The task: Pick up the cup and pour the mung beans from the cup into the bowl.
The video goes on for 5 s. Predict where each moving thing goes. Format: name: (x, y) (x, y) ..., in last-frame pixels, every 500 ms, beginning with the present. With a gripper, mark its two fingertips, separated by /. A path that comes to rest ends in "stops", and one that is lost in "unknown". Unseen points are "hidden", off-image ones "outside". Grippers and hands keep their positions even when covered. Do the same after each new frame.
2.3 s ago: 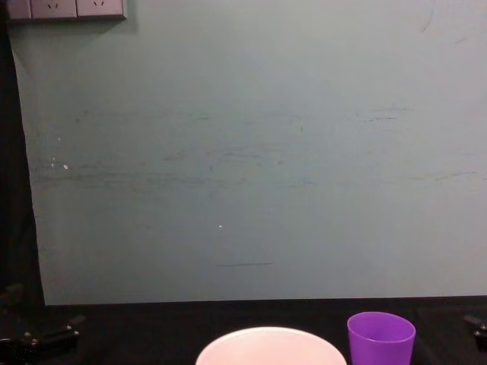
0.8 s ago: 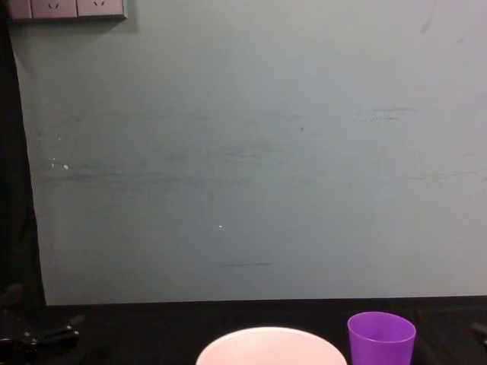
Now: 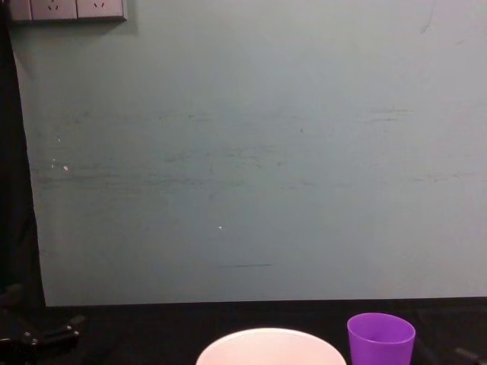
purple plastic cup: (381, 360) (381, 360) (381, 360) (381, 360) (381, 360) (381, 360) (381, 360) (380, 360) (394, 326) (414, 278) (430, 226)
right gripper: (458, 354)/(485, 330) (409, 362)/(463, 337) (381, 356)/(433, 334) (359, 351)/(410, 331) (343, 348)/(394, 327) (341, 342)/(392, 322) (343, 341)/(392, 322) (345, 340)/(391, 324) (357, 304)/(405, 291) (375, 255)/(427, 245) (390, 202)/(440, 195)

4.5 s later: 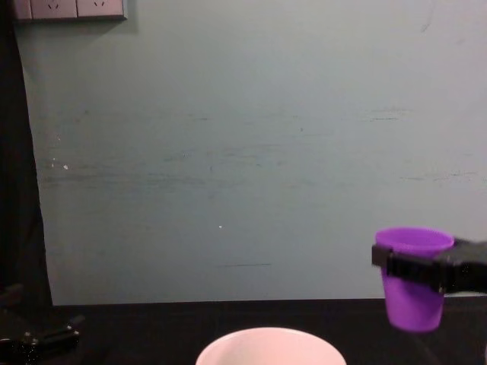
purple plastic cup: (414, 278) (430, 226) stops
right gripper: (375, 255)/(427, 245) (390, 202)/(440, 195) stops

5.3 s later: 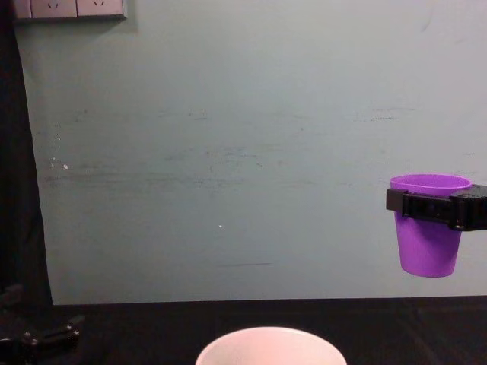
purple plastic cup: (430, 223) (430, 223) (430, 223) (430, 223) (430, 223) (425, 219) (402, 199) (366, 225) (344, 250) (333, 270) (327, 275)
right gripper: (389, 198)/(440, 192) (389, 198)/(440, 192) (389, 198)/(440, 192) (389, 198)/(440, 192) (389, 198)/(440, 192) (385, 195)/(435, 189) (364, 178)/(409, 172) (330, 219)/(365, 193) (314, 271)/(336, 218) (313, 306)/(316, 244) (317, 310)/(302, 251)

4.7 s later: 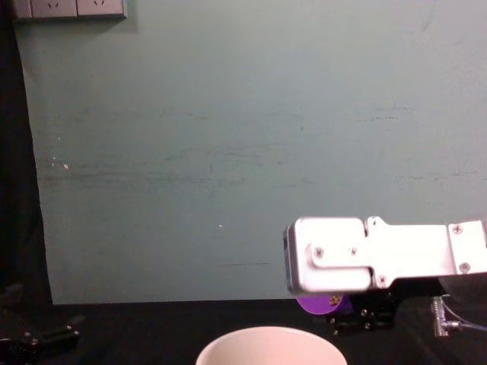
purple plastic cup: (331, 280) (325, 272) (326, 267) (327, 263) (329, 258) (364, 238) (400, 218) (397, 240) (394, 261) (390, 290) (379, 325)
right gripper: (314, 319)/(310, 256) (319, 305)/(297, 247) (322, 303)/(293, 249) (325, 300)/(289, 250) (329, 298)/(285, 252) (347, 268)/(343, 219) (366, 237)/(400, 186) (362, 245)/(401, 208) (358, 252)/(403, 230) (354, 273)/(401, 259) (346, 309)/(391, 293)

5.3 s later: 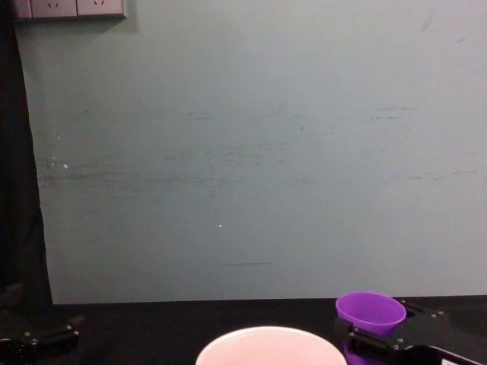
purple plastic cup: (370, 339) (371, 344) (372, 348) (373, 355) stops
right gripper: (338, 325)/(381, 306) (338, 329)/(383, 311) (336, 331)/(382, 309) (335, 330)/(381, 303) (357, 313)/(402, 287) (410, 283)/(449, 261) (459, 265)/(485, 246) (476, 287)/(485, 265) stops

